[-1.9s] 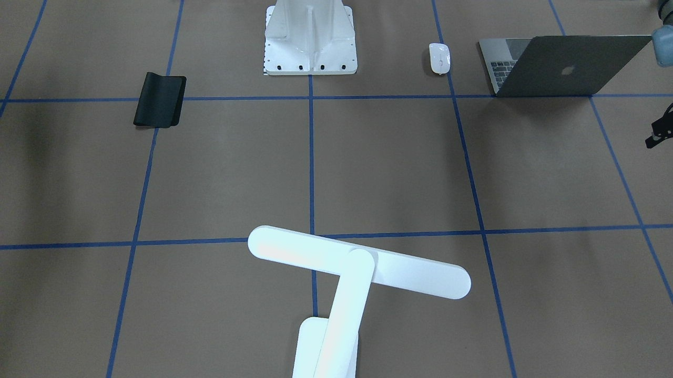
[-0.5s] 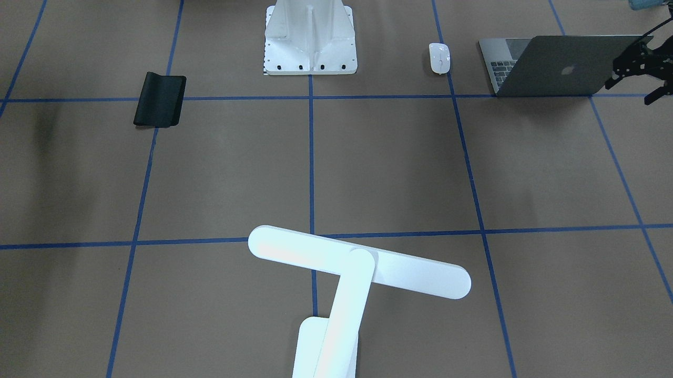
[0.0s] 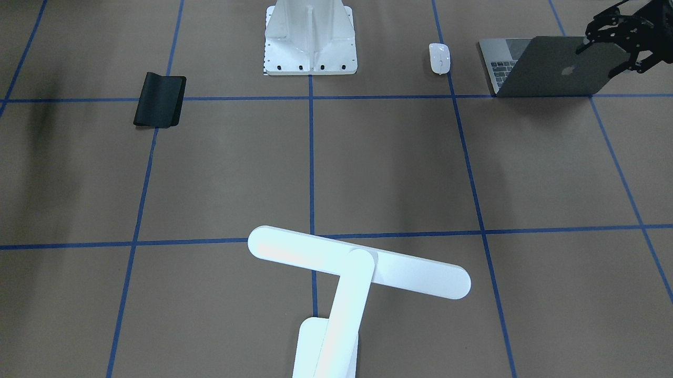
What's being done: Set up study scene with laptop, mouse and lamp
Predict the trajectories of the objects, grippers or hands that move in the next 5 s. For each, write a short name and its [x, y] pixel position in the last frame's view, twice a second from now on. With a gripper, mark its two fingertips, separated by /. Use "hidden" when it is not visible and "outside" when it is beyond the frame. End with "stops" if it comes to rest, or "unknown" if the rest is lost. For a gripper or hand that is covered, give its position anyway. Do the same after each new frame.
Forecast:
robot's left gripper: [609, 75]/[579, 53] [575, 57]/[551, 31] [554, 54]/[533, 25] [545, 57]/[527, 27] [551, 59]/[534, 28] [563, 65]/[549, 34] [578, 67]/[567, 39] [579, 63]/[572, 48] [585, 62]/[581, 52] [588, 57]/[586, 55] [592, 56]/[591, 54]

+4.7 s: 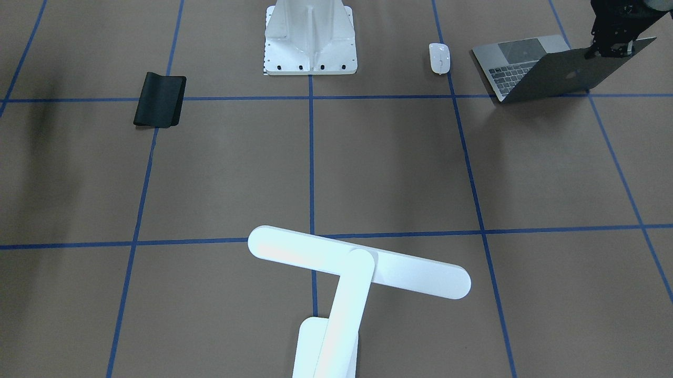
grey laptop: [552, 68] [552, 84] [553, 100] [553, 111] stops
robot's left gripper: [590, 57]/[589, 54] [598, 57]/[597, 55] [607, 69]/[606, 67] [594, 101]/[593, 99] [581, 120]/[579, 116] [583, 124]/[578, 114] [589, 122]/[578, 102] [589, 121]/[578, 100] [586, 119]/[573, 94] [575, 119]/[562, 93] [568, 116]/[559, 97]

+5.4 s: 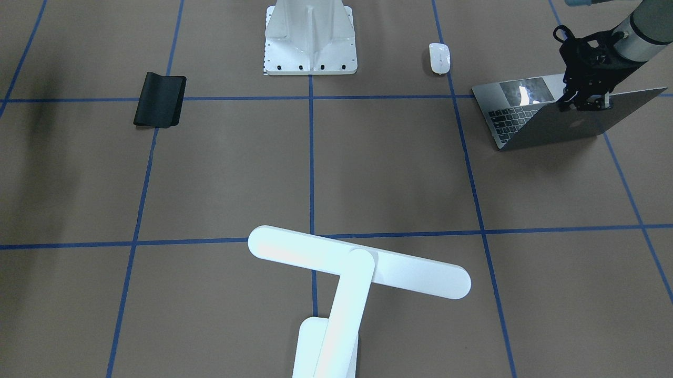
grey laptop: [553, 110] [552, 112] [550, 114] [540, 119] [512, 130] [484, 140] [467, 157] [458, 176] [449, 196] [442, 206] [435, 209]
robot's left gripper: [563, 110]/[560, 103] [561, 104]/[560, 103] [560, 100]/[559, 98] [547, 107]/[546, 105] [515, 115]/[515, 113] [466, 122]/[465, 120] [433, 129]/[433, 128] [425, 147]/[424, 145] [417, 174]/[417, 173] [407, 190]/[407, 189] [390, 198]/[390, 196]

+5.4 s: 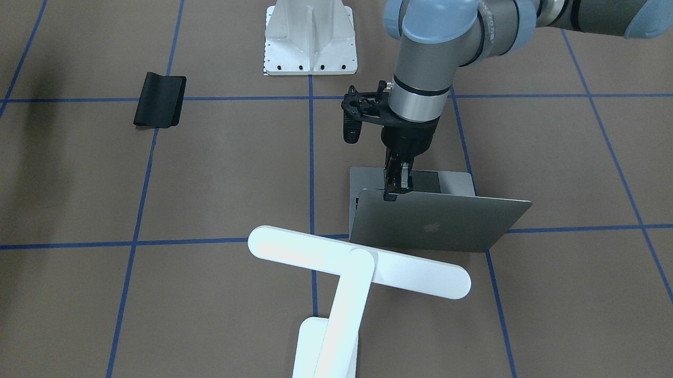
robot's left gripper: [389, 198]/[389, 197] [391, 199]/[391, 198] [391, 199]/[390, 194] [397, 195]/[389, 165] [446, 141]/[421, 110] [500, 85]/[464, 65] [481, 66]/[446, 66] [493, 60]/[461, 63] [491, 58]/[460, 59] stops
robot's right gripper: outside outside outside outside outside [5, 121]/outside [107, 94]/[70, 107] [164, 72]/[130, 87] [142, 74]/[108, 84] [151, 85]/[122, 94] [161, 88]/[133, 97]

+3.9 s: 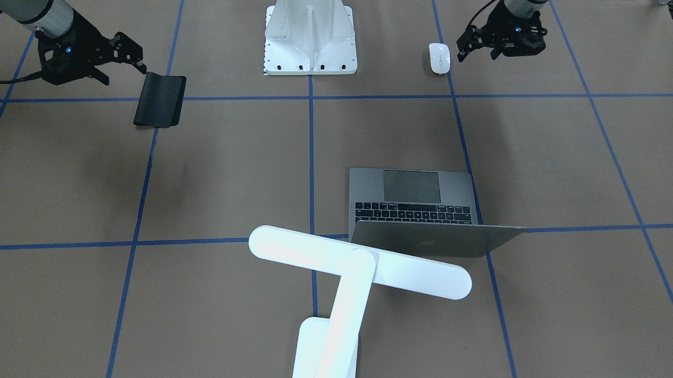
black mouse pad: [160, 100] [160, 100] [160, 100] [160, 100] [160, 100] [160, 100] [160, 100] [161, 100] [162, 102] [158, 107] [160, 118]
robot's right gripper: [145, 73]/[111, 83] [148, 82]/[118, 92] [160, 88]/[132, 97] [161, 86]/[134, 95] [159, 88]/[134, 96] [157, 90]/[137, 95] [156, 91]/[137, 96] [155, 92]/[140, 96] [149, 94]/[149, 94] [149, 94]/[148, 94] [144, 99]/[143, 99]

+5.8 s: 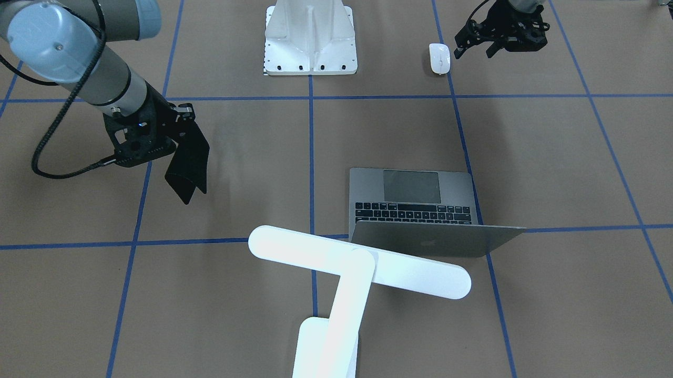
black mouse pad: [187, 161] [209, 163] [230, 168] [251, 192] [256, 197] stops
robot's left gripper: [487, 56]/[457, 56] [487, 57]/[458, 58] [488, 60]/[458, 61] [487, 60]/[457, 62] [479, 54]/[450, 57] [467, 52]/[438, 52] [461, 57]/[432, 54] [456, 58]/[427, 55] [455, 56]/[427, 53] [453, 55]/[426, 53] [449, 56]/[424, 53]
robot's right gripper: [185, 140]/[184, 140] [222, 146]/[221, 146] [226, 140]/[224, 140] [236, 134]/[211, 143] [228, 151]/[187, 172] stops

